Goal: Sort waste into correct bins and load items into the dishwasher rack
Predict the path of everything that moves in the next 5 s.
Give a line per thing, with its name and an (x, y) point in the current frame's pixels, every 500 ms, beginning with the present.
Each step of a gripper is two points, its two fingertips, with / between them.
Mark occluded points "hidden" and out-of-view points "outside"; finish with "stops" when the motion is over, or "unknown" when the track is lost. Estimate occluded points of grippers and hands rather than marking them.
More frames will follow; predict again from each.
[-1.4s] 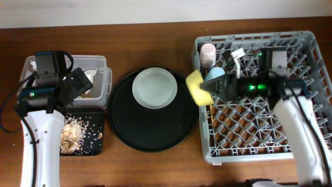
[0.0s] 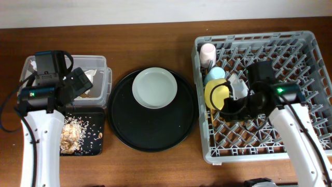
yellow bowl: (216, 94) (221, 94) (225, 96) (225, 91) hidden (226, 88) stops
pale grey plate: (155, 88) (155, 88) (155, 88) (155, 88) (155, 88) (156, 98) hidden (252, 68) stops
robot's right gripper: (220, 114)/(221, 114) (220, 110)/(221, 110) (235, 112)/(235, 112) (233, 101)/(234, 101) (169, 70)/(177, 65) (175, 89)/(176, 89) (284, 40)/(285, 40) (262, 55)/(271, 54) (205, 50)/(229, 47) (253, 61)/(295, 52) (239, 110)/(272, 104)

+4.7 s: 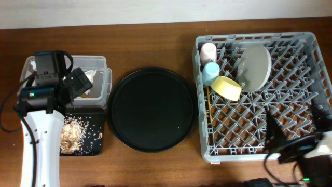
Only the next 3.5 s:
robot's left gripper: (56, 97)/(82, 79) (56, 97)/(82, 79) (56, 97)/(82, 79) (44, 101)/(74, 82) (77, 115)/(100, 111) (80, 120)/(109, 118) stops
robot's right gripper: (265, 111)/(308, 105) (225, 115)/(251, 110) (223, 117)/(250, 111) (223, 118)/(250, 111) (223, 118)/(250, 111) (223, 118)/(250, 111) (231, 115)/(259, 111) (231, 115)/(259, 111)

